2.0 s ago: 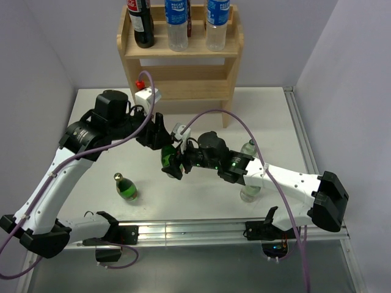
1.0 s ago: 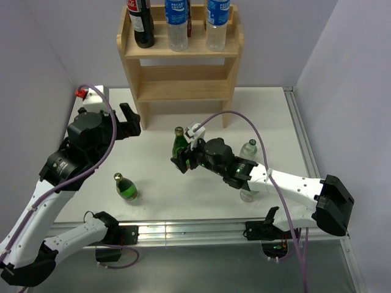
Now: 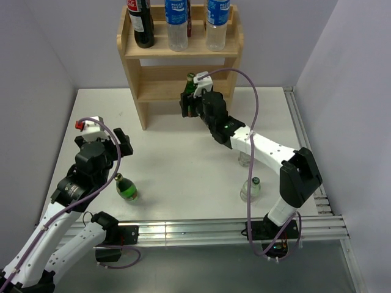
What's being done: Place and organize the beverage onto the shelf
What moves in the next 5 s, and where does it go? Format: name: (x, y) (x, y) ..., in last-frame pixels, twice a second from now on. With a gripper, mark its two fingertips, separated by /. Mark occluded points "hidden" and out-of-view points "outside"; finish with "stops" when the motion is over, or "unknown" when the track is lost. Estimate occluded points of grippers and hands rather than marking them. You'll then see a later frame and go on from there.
green glass bottle: (191, 95) (181, 86) (174, 81) (168, 77) (163, 75) (159, 74) (155, 73) (152, 72) stops
robot's left gripper: (103, 141)/(127, 136) (107, 140)/(131, 137) (107, 140)/(131, 137) (109, 140)/(133, 137) (111, 140)/(135, 138) (113, 140)/(136, 138) stops
robot's right gripper: (181, 101)/(197, 96) (172, 93)/(187, 87) (165, 87)/(180, 82) (157, 84)/(173, 79) (153, 81)/(168, 77) (149, 81)/(165, 76) (145, 80)/(161, 74) (143, 78)/(158, 73) (141, 76)/(157, 71) (142, 76)/(158, 71) (144, 75)/(160, 71)

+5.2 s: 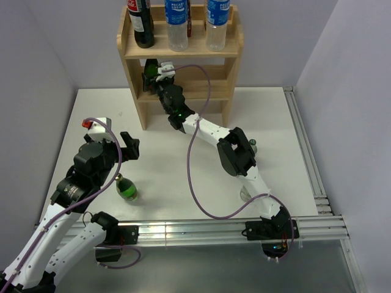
robot's left gripper: (115, 141)/(138, 140) (115, 140)/(138, 140) (115, 140)/(138, 139) (115, 140)/(138, 139) (115, 140)/(138, 139) (113, 140)/(136, 138) (102, 146)/(124, 136) (98, 161)/(119, 146) (106, 175)/(127, 163) (110, 181)/(126, 174) (116, 180)/(123, 177)
robot's right gripper: (144, 75)/(160, 71) (145, 75)/(161, 70) (146, 76)/(161, 71) (148, 81)/(165, 75) (151, 86)/(170, 79) (156, 94)/(174, 86) (166, 109)/(184, 101) (179, 121)/(199, 115) (181, 136)/(199, 128) (181, 142)/(198, 132) (180, 144)/(196, 133)

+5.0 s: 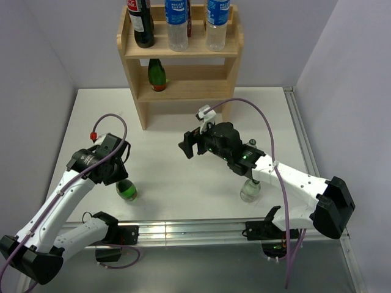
green glass bottle: (126, 187) (128, 183) (137, 173) (143, 171) (147, 171) (150, 172) (151, 172) (159, 162) (171, 134) (177, 102) (179, 94)
robot's left gripper: (116, 180)/(123, 177) (119, 175)/(126, 173) (127, 164)/(134, 163) (138, 161)/(145, 161) (142, 162)/(148, 162) (139, 161)/(146, 161) (132, 153)/(148, 155) (109, 141)/(134, 137) (102, 150)/(126, 142) stops
robot's right gripper: (180, 144)/(196, 133) (174, 150)/(188, 137) (163, 175)/(169, 156) (153, 184)/(156, 164) (147, 183)/(149, 166) (146, 182)/(147, 166) (148, 183)/(150, 167) (150, 170)/(158, 157) (164, 140)/(176, 131) (167, 102)/(181, 94) (172, 97)/(186, 91)

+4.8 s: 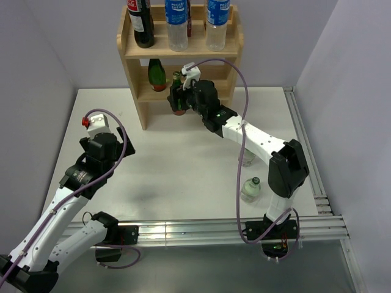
green glass bottle: (178, 94) (181, 92) (181, 88) (180, 86) (178, 80) (175, 75) stops
robot's right gripper: (169, 97)/(184, 90) (172, 95)/(187, 89) (172, 90)/(187, 84) (172, 88)/(187, 82) (170, 83)/(185, 77) (166, 75)/(180, 70) (166, 74)/(181, 69) (167, 80)/(182, 74) stops

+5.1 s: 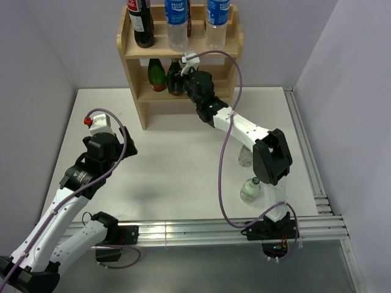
robot's right gripper: (167, 78)/(182, 72) (168, 80)/(182, 74) (168, 80)/(182, 74) (167, 79)/(182, 74) (167, 79)/(182, 73) (169, 80)/(184, 75) (169, 80)/(185, 75) (167, 80)/(184, 75) (169, 86)/(186, 81) (173, 92)/(187, 89) (173, 90)/(187, 87)

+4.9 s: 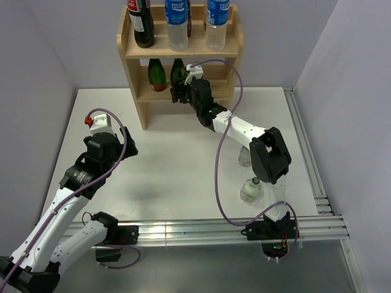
clear glass bottle with green cap: (247, 154) (247, 154) (247, 154) (247, 154) (247, 154) (247, 154) (247, 154) (247, 154) (247, 154) (242, 157) (224, 161)
robot's left gripper: (110, 148)/(133, 142) (110, 148)/(133, 142) (110, 148)/(133, 142) (110, 148)/(133, 142) (109, 147)/(132, 141) (105, 147)/(128, 140) (104, 147)/(127, 139) (106, 147)/(129, 140) (108, 148)/(130, 141) (120, 149)/(142, 144) (155, 156)/(174, 153)
robot's right gripper: (173, 91)/(187, 88) (171, 87)/(186, 85) (170, 88)/(186, 85) (172, 91)/(190, 87) (176, 100)/(194, 96) (191, 133)/(209, 129) (218, 133)/(238, 133) (244, 137)/(263, 140) (250, 140)/(256, 142) (242, 143)/(248, 143) (214, 145)/(220, 143)

